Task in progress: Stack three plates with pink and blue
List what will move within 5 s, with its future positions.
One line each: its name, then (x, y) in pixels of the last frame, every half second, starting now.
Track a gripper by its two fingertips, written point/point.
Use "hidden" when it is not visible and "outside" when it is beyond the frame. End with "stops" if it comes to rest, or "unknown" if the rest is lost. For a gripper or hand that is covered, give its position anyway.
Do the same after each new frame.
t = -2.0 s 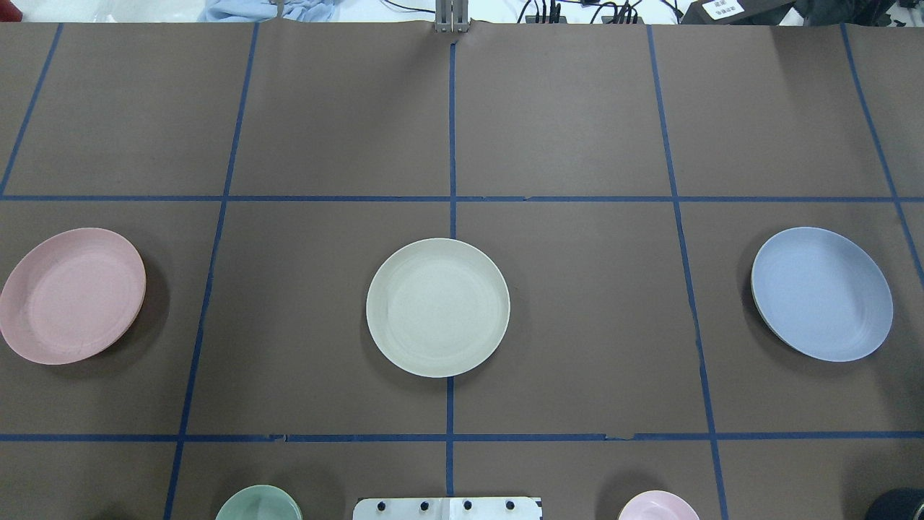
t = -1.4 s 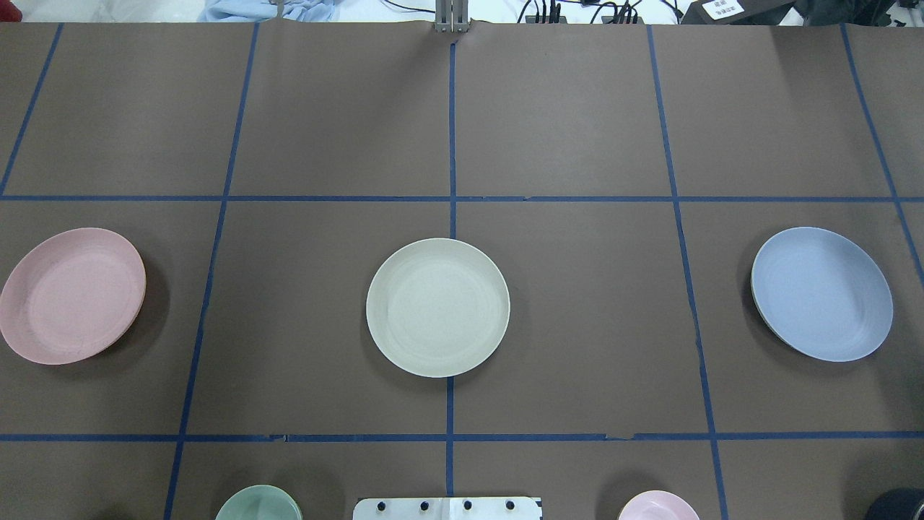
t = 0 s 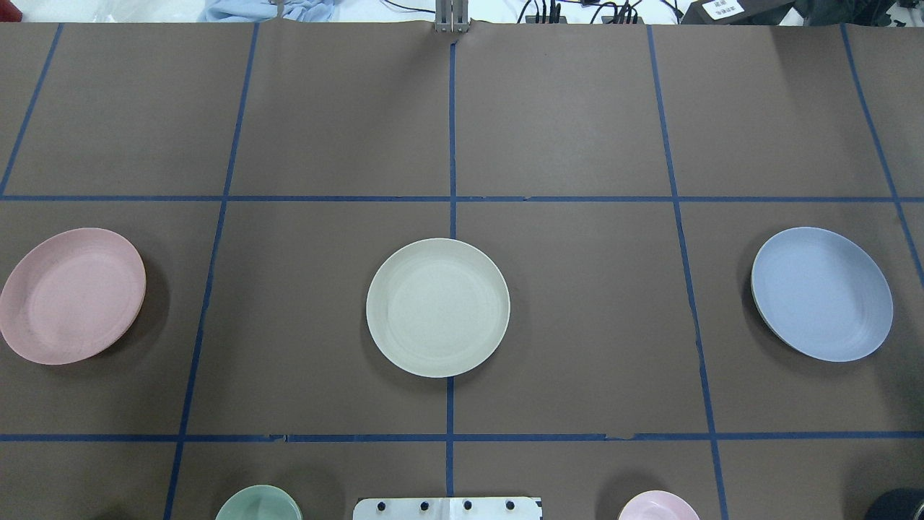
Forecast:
pink plate: (72, 295) (72, 295) (72, 295) (72, 295) (73, 295) (75, 296) (94, 295) (150, 252) (259, 241) (367, 275) (415, 298)
robot's left gripper: outside outside outside/(38, 266) (3, 277)/(44, 282) (9, 283)/(43, 288) (24, 290)/(44, 293) (40, 289)/(44, 289) (92, 246)/(94, 246) (185, 245)/(187, 245) (309, 282)/(311, 281) (344, 302)/(347, 301)

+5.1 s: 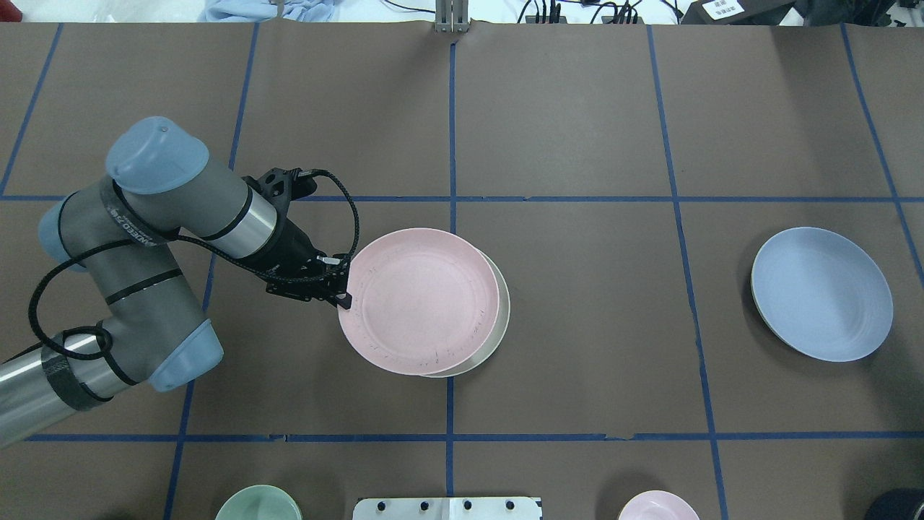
robot's left gripper: (346, 302)/(349, 301) (359, 302)/(361, 301) (363, 300)/(366, 299) (350, 298)/(382, 292) (331, 270)/(368, 262) (310, 249)/(346, 240) stops
robot's right gripper: outside outside outside outside outside (908, 255)/outside (875, 261)/(919, 261) (864, 276)/(904, 277) (861, 281)/(897, 282) (859, 285)/(891, 285) (867, 284)/(869, 284)

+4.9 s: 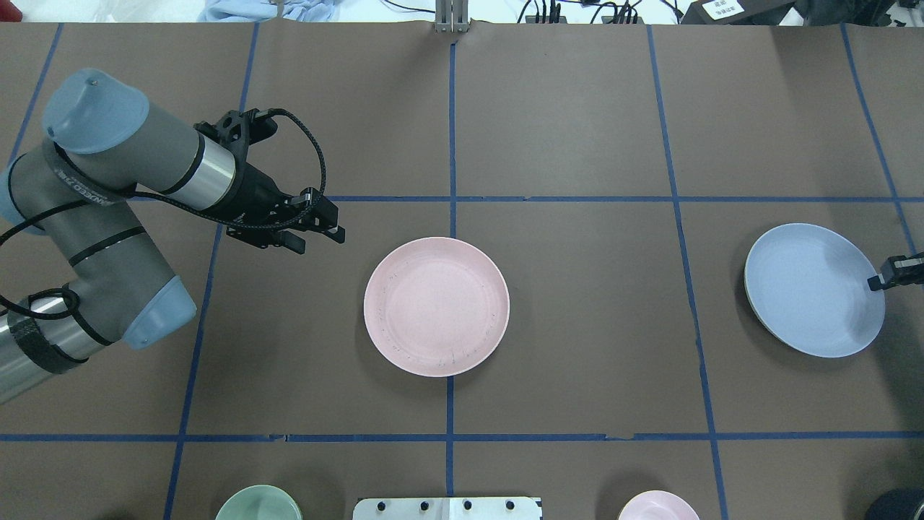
blue plate: (814, 289) (778, 273) (653, 233) (554, 224) (494, 266) (439, 303) stops
robot's left gripper: (307, 246)/(342, 237) (303, 242)/(339, 231) (260, 231)/(294, 223) (235, 219)/(268, 215) (214, 202)/(248, 200) (212, 202)/(246, 200) (212, 202)/(246, 201) (212, 203)/(246, 202) (192, 206)/(225, 206) (86, 197)/(119, 206) outside/(3, 198)
robot's right gripper: (868, 285)/(871, 285) (848, 266)/(849, 266) (747, 219)/(749, 220) (585, 253)/(587, 254) (519, 308)/(522, 308) (509, 319)/(511, 320) (503, 317)/(506, 318) (495, 313)/(513, 320) (521, 276)/(569, 296) (654, 239)/(703, 250) (788, 227)/(838, 228)

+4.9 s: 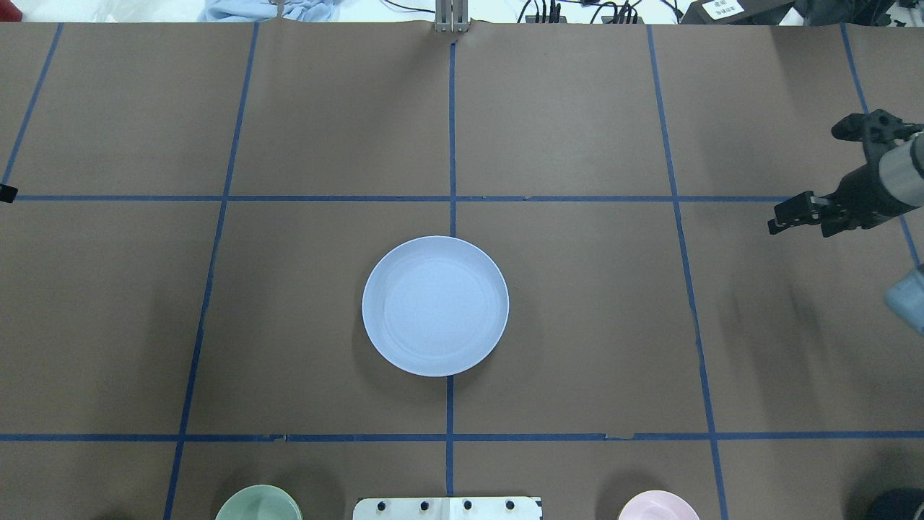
robot's left gripper: outside/(19, 198) outside outside outside outside outside outside outside stops
robot's right gripper: (769, 229)/(818, 231) (891, 212)/outside outside outside outside outside outside outside outside outside outside

